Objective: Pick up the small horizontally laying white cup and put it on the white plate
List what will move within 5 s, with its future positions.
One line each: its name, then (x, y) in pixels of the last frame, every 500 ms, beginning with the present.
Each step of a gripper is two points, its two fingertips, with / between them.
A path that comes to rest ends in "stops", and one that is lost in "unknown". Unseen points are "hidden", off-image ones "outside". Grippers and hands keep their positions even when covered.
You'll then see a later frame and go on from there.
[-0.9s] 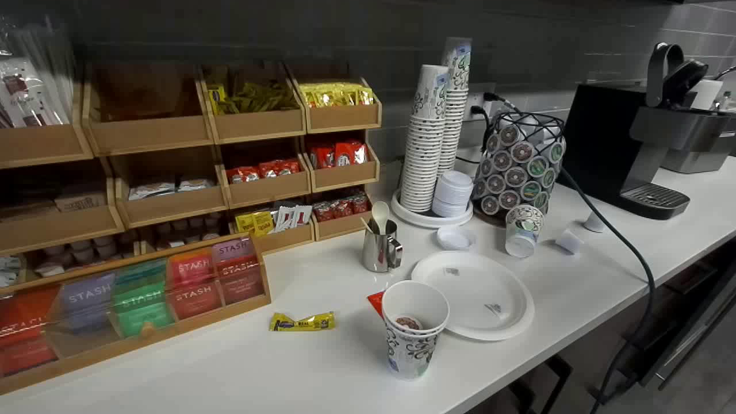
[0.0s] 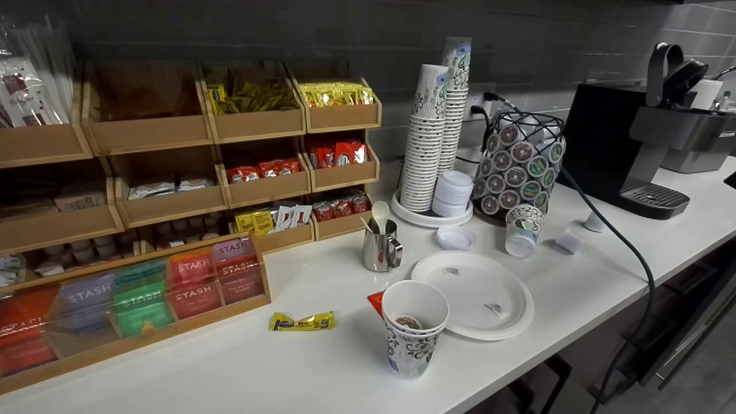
small white pod cup: (568, 241) (568, 241) (568, 241) (568, 241) (568, 241) (568, 241) (569, 241) (568, 242) (566, 237) (559, 235) (540, 244)
gripper: outside/(730, 187) (664, 189)/(647, 197) (637, 194)/(619, 199) (613, 206)/(596, 216) (592, 218)/(578, 232) (578, 223)/(564, 238) (569, 231)/(557, 243) (566, 235)/(557, 243) (559, 230)/(553, 238) (550, 223)/(553, 229) (533, 232)/(539, 239)

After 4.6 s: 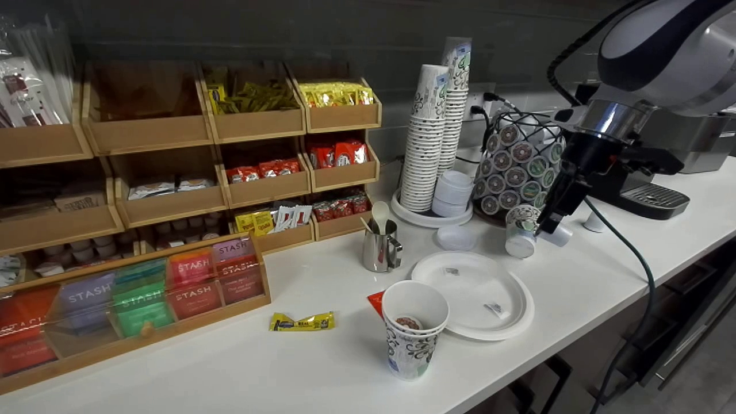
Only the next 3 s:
small white pod cup: (558, 235) (536, 246) (514, 258) (478, 262) (446, 271) stops
gripper: (543, 226)/(547, 232) (532, 233)/(538, 239) (501, 248)/(505, 257) (470, 255)/(470, 265) (440, 257)/(439, 268) (436, 246)/(437, 258) (470, 247)/(481, 254)

